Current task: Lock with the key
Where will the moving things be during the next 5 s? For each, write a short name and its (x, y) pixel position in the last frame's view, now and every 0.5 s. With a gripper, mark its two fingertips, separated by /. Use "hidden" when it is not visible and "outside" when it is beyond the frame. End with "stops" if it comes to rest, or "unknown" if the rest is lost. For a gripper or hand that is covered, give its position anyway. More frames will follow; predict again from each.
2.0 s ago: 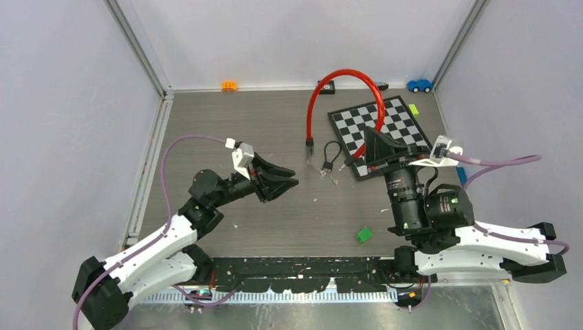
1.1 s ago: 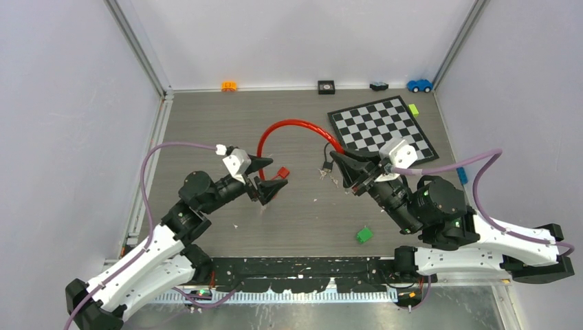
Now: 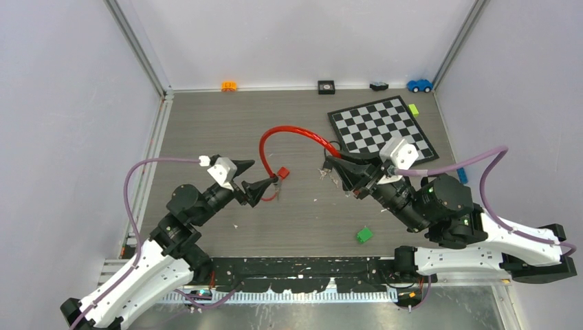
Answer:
thick red cable lock: (299, 151) (294, 157) (302, 148) (300, 151) (300, 149) (293, 141) (268, 138) (254, 139) (245, 140) stops
silver keys: (278, 191) (268, 214) (279, 193) (272, 205) (273, 203) (273, 192) (273, 189) (278, 192) (283, 193) stops
robot's left gripper: (254, 161)/(271, 177) (259, 166)/(272, 178) (262, 170)/(273, 182) (265, 170)/(274, 180) (271, 175)/(273, 178) (261, 157)/(263, 157) (245, 160)/(248, 158) (244, 164)/(246, 161) (249, 169)/(250, 166) stops
robot's right gripper: (329, 154)/(332, 151) (330, 156)/(333, 152) (337, 151)/(340, 148) (337, 151)/(339, 148) (340, 149)/(343, 146) (333, 153)/(336, 150) (308, 147)/(312, 145) (280, 138)/(284, 136) (264, 141)/(267, 138) stops

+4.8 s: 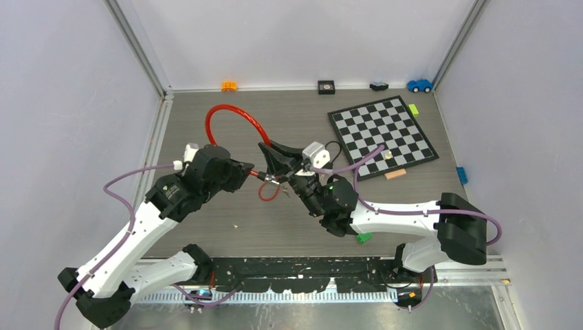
thick red cable lock: (241, 141) (241, 144) (240, 156) (243, 159) (249, 152) (258, 154) (250, 158) (230, 163) (242, 161) stops
silver keys: (285, 191) (284, 192) hidden hidden (287, 196) (283, 203) (277, 208) (273, 209) (275, 210) hidden hidden
robot's left gripper: (249, 169)/(250, 165) (248, 169)/(249, 165) (250, 171)/(250, 168) (250, 171)/(251, 167) (248, 173)/(250, 170) (249, 179)/(251, 176) (242, 179)/(244, 176) (243, 181)/(245, 178) stops
robot's right gripper: (261, 142)/(264, 140) (262, 145)/(265, 143) (266, 168)/(268, 165) (268, 176)/(270, 173) (291, 148)/(294, 146) (295, 182)/(297, 179) (309, 178)/(331, 165) (279, 209)/(291, 183) (262, 207)/(273, 183) (261, 199)/(266, 190) (261, 199)/(265, 192)

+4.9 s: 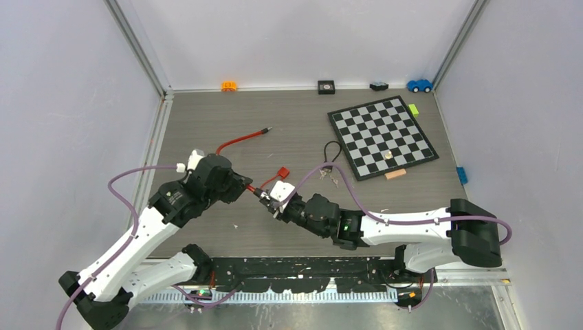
thick red cable lock: (241, 160) (244, 161) (246, 162) (251, 162) (257, 156) (274, 155) (277, 156) (281, 159) (286, 164) (292, 162) (298, 172)
silver keys: hidden (271, 219) (269, 217) (262, 224) (241, 224) (232, 210) (229, 205) stops
robot's left gripper: (247, 183)/(249, 180) (247, 180)/(249, 177) (245, 176)/(247, 174) (246, 181)/(248, 180) (244, 181)/(248, 181) (248, 163)/(252, 166) (252, 160)/(255, 163) (251, 158)/(254, 160) (255, 164)/(258, 167) (263, 165)/(266, 168) (267, 169)/(270, 173)
robot's right gripper: (262, 197)/(266, 191) (258, 200)/(262, 197) (254, 195)/(254, 198) (290, 181)/(291, 185) (305, 163)/(329, 151) (307, 159)/(326, 141) (305, 167)/(321, 151) (312, 168)/(323, 160) (306, 154)/(321, 139) (282, 153)/(290, 126) (286, 162)/(287, 144)

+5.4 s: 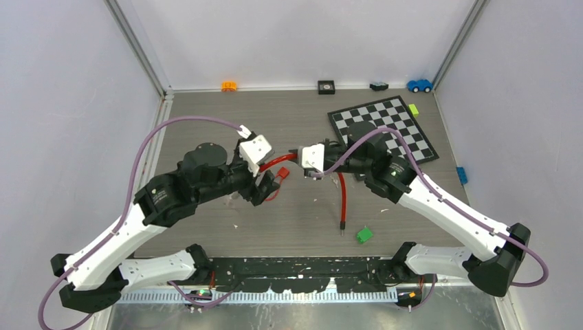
thick red cable lock: (302, 180) (322, 186) (336, 189) (343, 192) (346, 192) (342, 188) (330, 177) (326, 171) (330, 176) (334, 182) (335, 183)
silver keys: (230, 203) (255, 219) (274, 228) (283, 233) (286, 235) (282, 228) (271, 201) hidden hidden (272, 209) (271, 207)
robot's left gripper: (264, 164)/(278, 184) (256, 168)/(266, 205) (287, 194)/(287, 227) (297, 213)/(291, 238) (297, 222)/(295, 234) (295, 209)/(295, 213) (280, 176)/(283, 181) (280, 164)/(285, 170) (268, 151)/(288, 184) (289, 155)/(303, 185) (300, 170)/(309, 190)
robot's right gripper: (289, 155)/(289, 151) (321, 161)/(321, 157) (337, 169)/(337, 165) (338, 173)/(338, 169) (341, 173)/(341, 170) (342, 168)/(342, 165) (337, 157)/(337, 153) (336, 151)/(337, 148) (336, 160)/(336, 156) stops

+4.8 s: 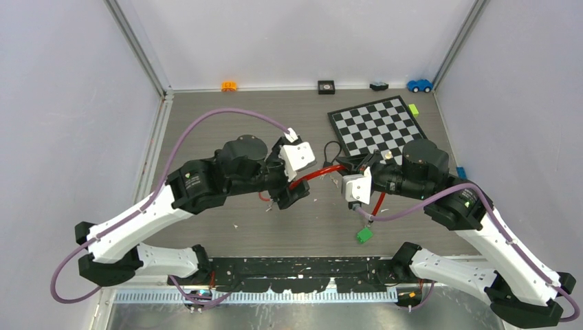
thick red cable lock: (335, 183) (335, 183) (335, 182) (333, 182) (309, 172) (306, 168) (305, 167) (303, 163) (299, 162) (296, 160) (291, 161)
silver keys: (270, 208) (271, 207) (270, 207) (269, 210) (254, 196) (251, 201) (251, 200) (250, 197) (253, 196) (256, 194) (258, 192)
robot's left gripper: (298, 166)/(308, 192) (300, 170)/(307, 187) (301, 168)/(308, 183) (300, 176)/(301, 179) (283, 166)/(285, 169) (277, 164)/(279, 167) (278, 163)/(280, 166) (277, 160)/(279, 163) (258, 170)/(260, 173) (259, 176)/(261, 180) (243, 174)/(246, 178)
robot's right gripper: (335, 163)/(335, 159) (334, 163)/(335, 159) (335, 163)/(335, 159) (336, 168)/(339, 145) (336, 179)/(352, 158) (341, 179)/(360, 175) (339, 184)/(354, 183) (341, 185)/(343, 184) (355, 151)/(357, 150) (324, 129)/(326, 129) (300, 145)/(301, 145)

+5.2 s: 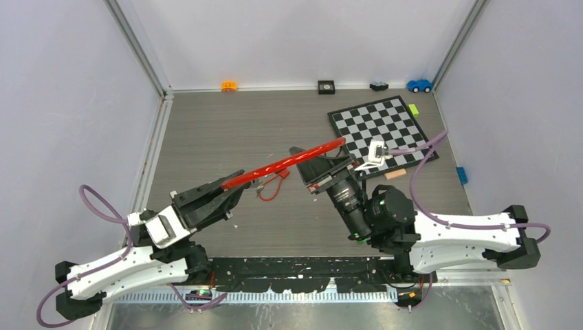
thick red cable lock: (288, 164) (289, 169) (283, 170) (282, 171) (280, 171) (278, 170) (276, 169) (280, 173) (286, 176) (290, 177) (293, 178)
robot's right gripper: (293, 147)/(295, 147) (293, 147)/(294, 148) (284, 152)/(286, 152) (280, 153)/(282, 153) (277, 156)/(279, 156) (271, 159)/(273, 160) (265, 159)/(268, 160) (274, 162)/(276, 163) (278, 160)/(280, 160) (266, 164)/(269, 165) (266, 169)/(272, 170)

